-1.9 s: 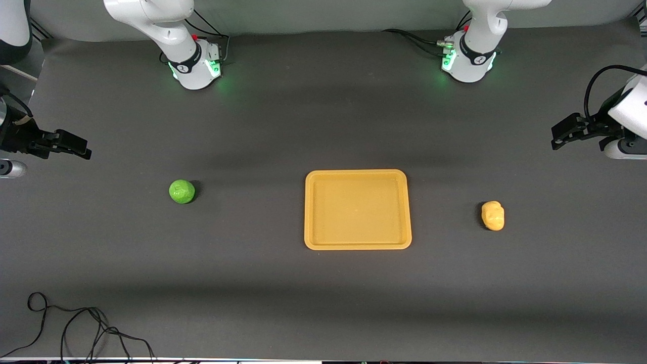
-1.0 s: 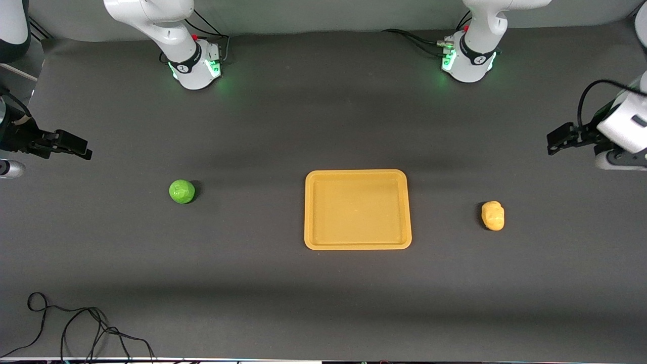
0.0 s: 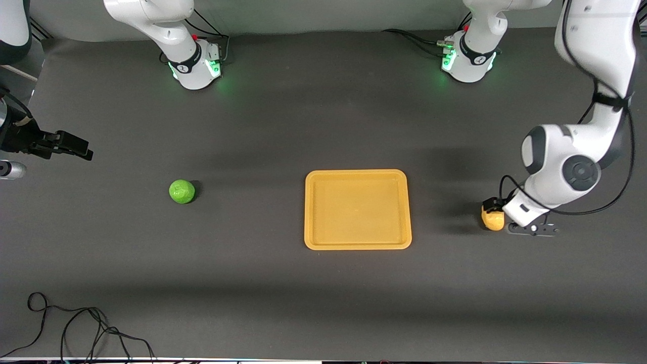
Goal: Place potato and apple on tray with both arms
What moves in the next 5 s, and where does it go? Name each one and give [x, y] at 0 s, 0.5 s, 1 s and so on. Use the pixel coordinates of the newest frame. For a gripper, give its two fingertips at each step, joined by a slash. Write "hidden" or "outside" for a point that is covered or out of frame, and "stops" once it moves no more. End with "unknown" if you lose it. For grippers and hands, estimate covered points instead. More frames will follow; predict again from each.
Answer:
yellow potato: [492, 215] [492, 215] [492, 207] [462, 196] hidden hidden hidden hidden hidden [392, 195] [392, 195]
robot's left gripper: [489, 211]/[518, 212] [478, 216]/[504, 218] [486, 216]/[505, 217] [454, 196]/[474, 195] [396, 190]/[415, 190] [385, 194]/[403, 194] [383, 197]/[402, 196] [380, 200]/[407, 199] [425, 210]/[457, 208] [496, 193]/[533, 191] [521, 177]/[560, 176]
robot's right gripper: [52, 155]/[90, 157] [52, 155]/[90, 157] [53, 155]/[90, 157] [53, 156]/[90, 157] [53, 156]/[90, 157] [53, 156]/[90, 157] [53, 156]/[90, 157] [52, 156]/[90, 158] [78, 158]/[115, 156] [123, 176]/[154, 173] [154, 197]/[180, 195]

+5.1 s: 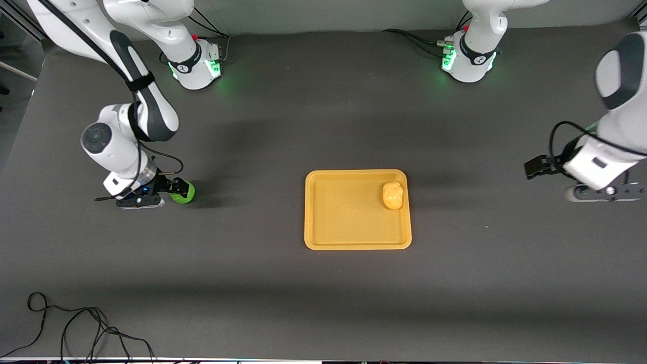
green apple: [182, 191] [182, 191] [176, 191] [141, 186] [133, 175] [252, 169] [340, 164] hidden hidden [351, 202] [351, 202]
robot's left gripper: [530, 175]/[569, 173] [543, 165]/[584, 162] [555, 159]/[598, 157] [554, 157]/[596, 155] [561, 154]/[603, 152] [558, 152]/[600, 151] [559, 152]/[602, 151] [562, 154]/[605, 152] [567, 150]/[612, 149] stops
robot's right gripper: [158, 197]/[184, 195] [167, 196]/[192, 194] [169, 197]/[188, 195] [124, 186]/[149, 184] [113, 186]/[143, 182] [245, 189]/[274, 190] [332, 167]/[357, 168] [351, 184]/[373, 184] [343, 199]/[364, 199] [339, 204]/[364, 204] [337, 198]/[366, 198]

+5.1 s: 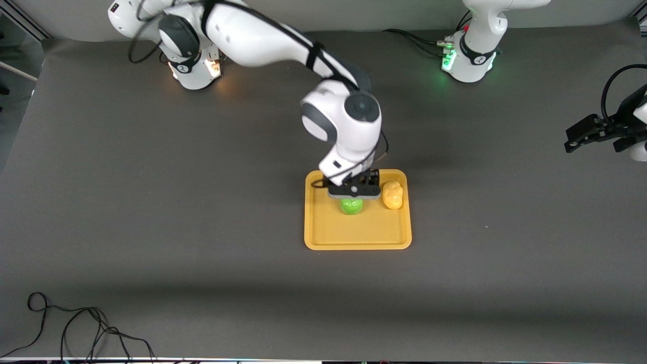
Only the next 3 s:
robot's right gripper: [333, 191]/[363, 192] [254, 178]/[292, 177] [145, 162]/[186, 161] [47, 167]/[88, 163] [33, 158]/[74, 155] [42, 154]/[82, 151] [47, 148]/[86, 146]

